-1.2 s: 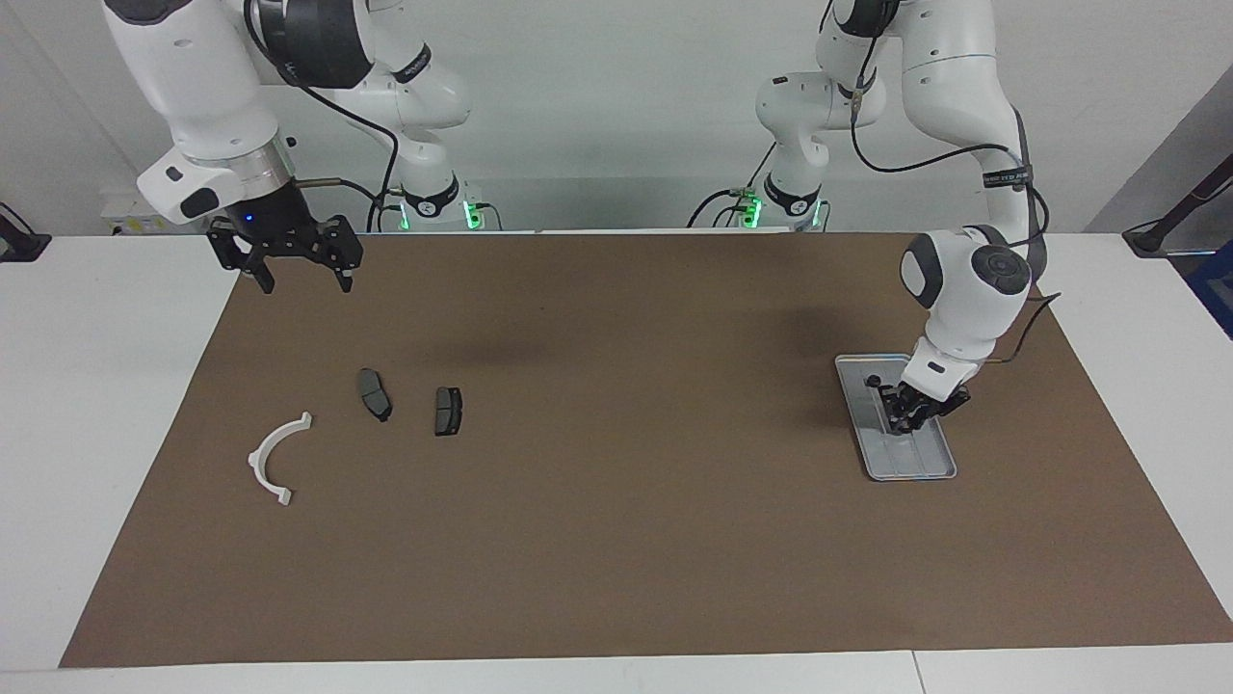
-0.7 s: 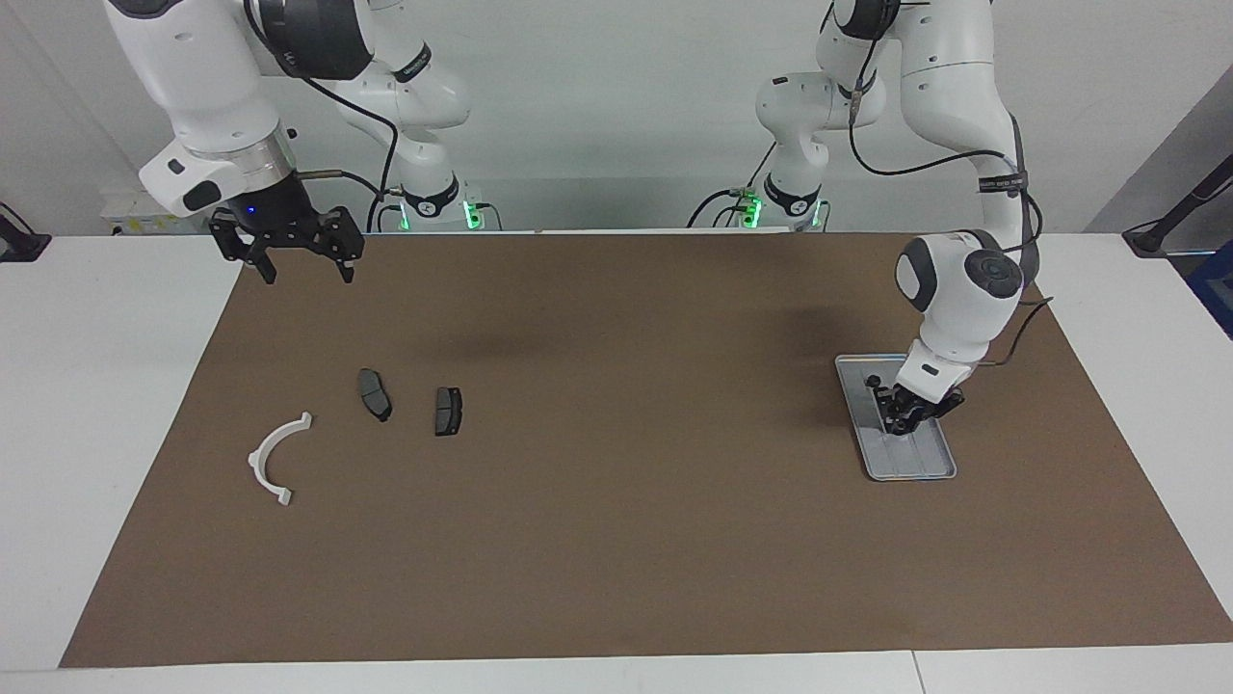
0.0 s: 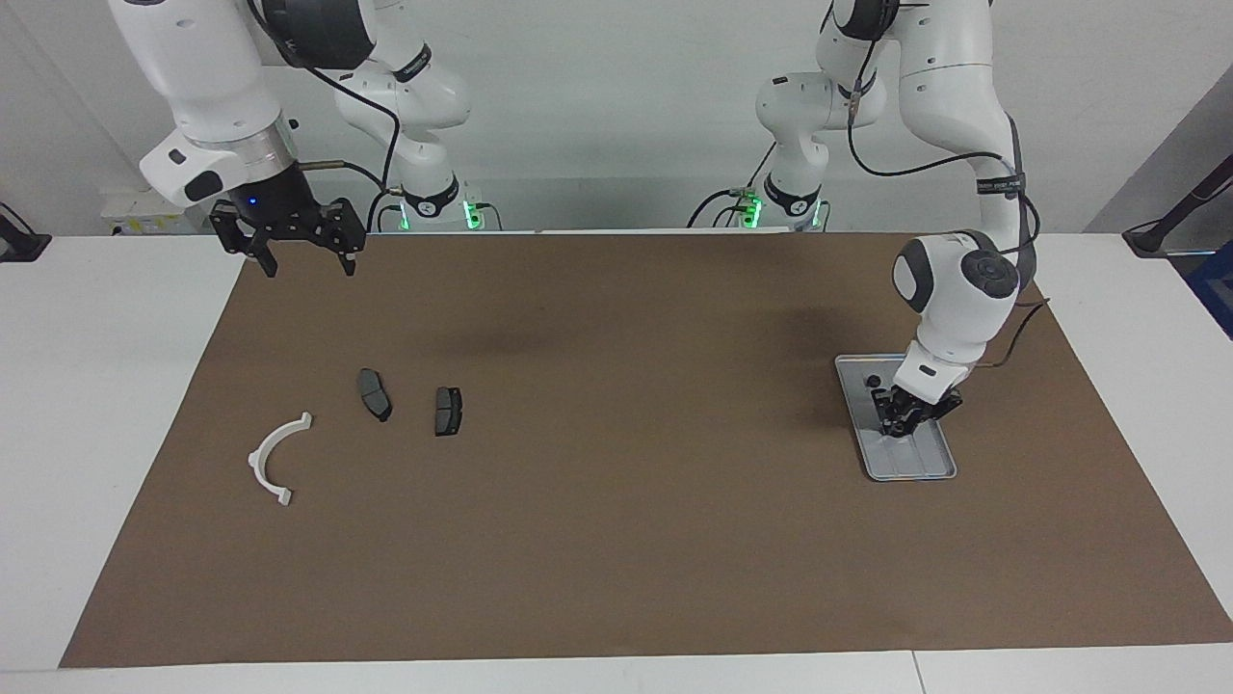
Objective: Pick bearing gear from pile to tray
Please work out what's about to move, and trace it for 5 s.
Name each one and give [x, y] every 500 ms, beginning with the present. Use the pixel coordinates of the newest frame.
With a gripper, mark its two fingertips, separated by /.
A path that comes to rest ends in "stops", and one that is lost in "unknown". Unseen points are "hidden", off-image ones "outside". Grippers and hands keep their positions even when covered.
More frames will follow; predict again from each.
robot's left gripper: [890, 431]/[909, 430] [877, 430]/[915, 429] [884, 436]/[927, 434] [925, 404]/[972, 392] [931, 314]/[986, 301] [937, 288]/[996, 277] [963, 273]/[1024, 262] [967, 252]/[1027, 240] [955, 251]/[1017, 243] [947, 248]/[1009, 244] [945, 247]/[1006, 243]

